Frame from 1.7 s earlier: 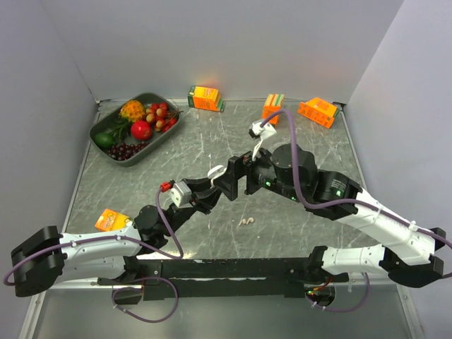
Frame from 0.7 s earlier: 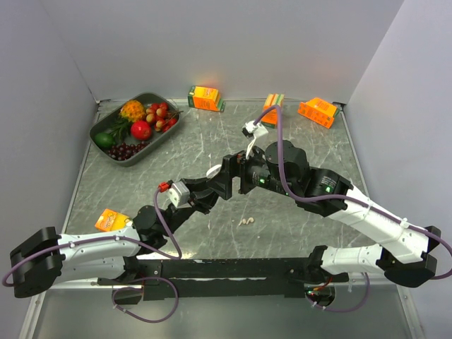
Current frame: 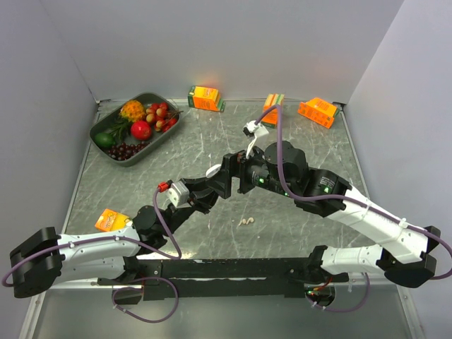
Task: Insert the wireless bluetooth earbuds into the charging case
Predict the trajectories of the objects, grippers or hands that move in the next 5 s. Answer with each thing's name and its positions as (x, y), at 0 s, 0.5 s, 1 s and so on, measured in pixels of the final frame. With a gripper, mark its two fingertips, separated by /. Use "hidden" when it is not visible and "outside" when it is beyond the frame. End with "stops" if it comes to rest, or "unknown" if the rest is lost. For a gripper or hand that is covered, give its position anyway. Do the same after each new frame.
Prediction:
white charging case: (215, 173) (216, 178) (217, 186) (218, 192) (218, 191) (218, 190) (218, 187) (218, 186) (218, 184) (218, 180) (219, 176)
robot's left gripper: (221, 175)/(227, 181) (221, 176)/(226, 182) (223, 191)/(225, 198) (223, 198)/(223, 205) (223, 195)/(223, 203) (223, 194)/(224, 202) (223, 192)/(224, 199) (224, 190)/(224, 198) (223, 188)/(224, 195) (223, 184)/(225, 191) (223, 178)/(227, 184)
robot's right gripper: (207, 181)/(228, 171) (226, 169)/(246, 158) (235, 177)/(248, 158) (236, 195)/(245, 176) (232, 195)/(238, 183) (224, 193)/(232, 181) (225, 191)/(231, 183) (224, 191)/(231, 181) (226, 186)/(228, 183) (226, 182)/(228, 180) (226, 176)/(229, 175)

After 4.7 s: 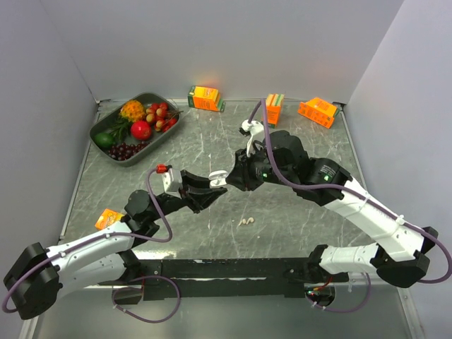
white charging case: (218, 179) (219, 174) (220, 170) (218, 169) (218, 170) (219, 179) (223, 189) stops
robot's left gripper: (224, 182)/(226, 188) (223, 176)/(227, 182) (223, 172)/(228, 178) (222, 170)/(227, 176) (222, 170)/(227, 176) (221, 181)/(224, 189) (232, 197)/(231, 205) stops
robot's right gripper: (226, 180)/(229, 178) (226, 174)/(229, 174) (226, 171)/(230, 170) (221, 171)/(229, 170) (221, 170)/(233, 169) (246, 174)/(258, 165) (238, 189)/(249, 170) (238, 191)/(249, 172) (237, 194)/(248, 175) (232, 197)/(242, 178) (226, 192)/(238, 175)

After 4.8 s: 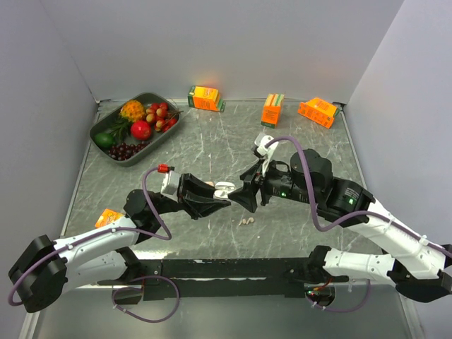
white charging case: (225, 191) (225, 189) (224, 187) (226, 188) (225, 186) (224, 183) (227, 156) hidden hidden (221, 162) (221, 162)
robot's left gripper: (230, 195)/(230, 203) (230, 193)/(230, 201) (229, 190)/(230, 198) (231, 192)/(232, 199) (230, 188)/(231, 195) (229, 185)/(231, 192) (228, 162)/(232, 162) (228, 166)/(232, 165) (222, 164)/(228, 162) (205, 169)/(214, 167) (182, 168)/(201, 160)
robot's right gripper: (229, 194)/(240, 176) (228, 187)/(243, 169) (234, 175)/(248, 162) (224, 168)/(230, 164) (225, 175)/(229, 172) (225, 183)/(233, 176) (249, 171)/(266, 166) (245, 177)/(262, 172) (248, 177)/(265, 172) (249, 177)/(266, 172) (249, 183)/(273, 178)

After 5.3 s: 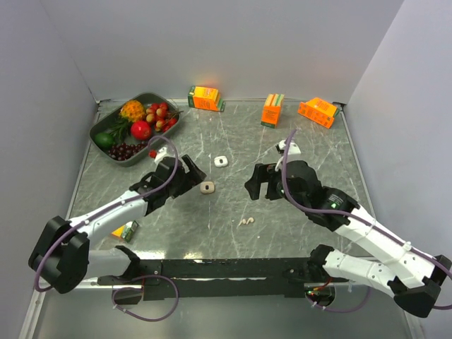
robot's left gripper: (186, 186)/(204, 175) (200, 193)/(222, 186) (194, 196)/(217, 191) (198, 192)/(216, 189) (201, 192)/(212, 194) (205, 190)/(211, 200) (206, 187)/(211, 198) (201, 177)/(212, 199) (187, 167)/(207, 175) (186, 192)/(189, 193) (195, 195)/(198, 196)
robot's right gripper: (247, 183)/(270, 180) (247, 185)/(270, 182) (248, 184)/(272, 181) (250, 185)/(273, 180) (253, 184)/(276, 180) (255, 185)/(278, 181) (255, 186)/(279, 181) (255, 186)/(279, 182) (255, 186)/(278, 182) stops

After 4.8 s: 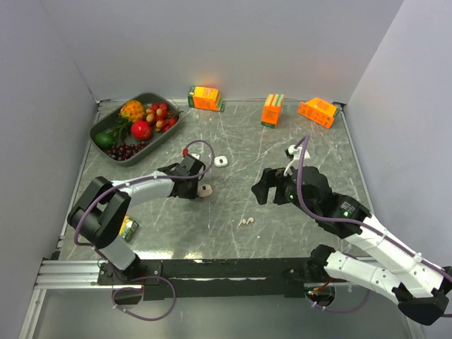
beige charging case: (205, 191) (208, 189) hidden hidden (211, 184) (212, 186) (213, 186) hidden hidden hidden (218, 193)
robot's left gripper: (190, 196)/(193, 196) (200, 197)/(204, 197) (210, 190)/(223, 192) (192, 181)/(213, 191) (201, 181)/(215, 197) (202, 186)/(213, 202) (204, 184)/(215, 199) (205, 186)/(214, 196) (206, 187)/(216, 195) (207, 186)/(217, 195) (215, 188)/(225, 201)
robot's right gripper: (253, 187)/(277, 183) (252, 188)/(275, 183) (252, 188)/(275, 184) (252, 187)/(275, 183) (253, 188)/(276, 184) (256, 189)/(279, 185) (259, 189)/(282, 184) (259, 188)/(283, 183) (259, 188)/(283, 184) (258, 191)/(281, 186) (235, 197)/(255, 188)

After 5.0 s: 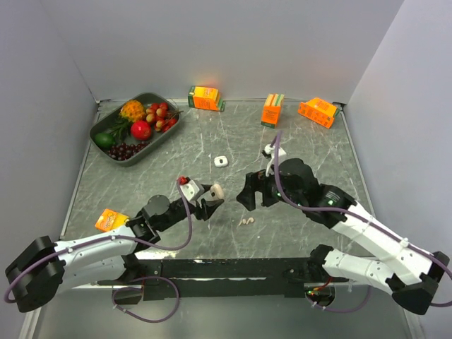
beige charging case: (217, 192) (226, 203) (226, 199) (225, 196) (224, 194) (222, 194) (223, 200) stops
robot's left gripper: (214, 188)/(223, 200) (224, 196)/(232, 211) (224, 191)/(233, 206) (223, 190)/(232, 205) (219, 185)/(233, 208) (215, 180)/(231, 206) (222, 193)/(229, 208) (221, 190)/(232, 212) (224, 193)/(231, 208) stops
robot's right gripper: (238, 197)/(258, 188) (222, 193)/(241, 183) (220, 197)/(236, 188) (221, 199)/(232, 192) (223, 199)/(227, 196) (220, 198)/(224, 196) (221, 201)/(225, 199) (220, 201)/(224, 198) (220, 201)/(224, 198) (216, 199)/(230, 192) (219, 194)/(234, 186)

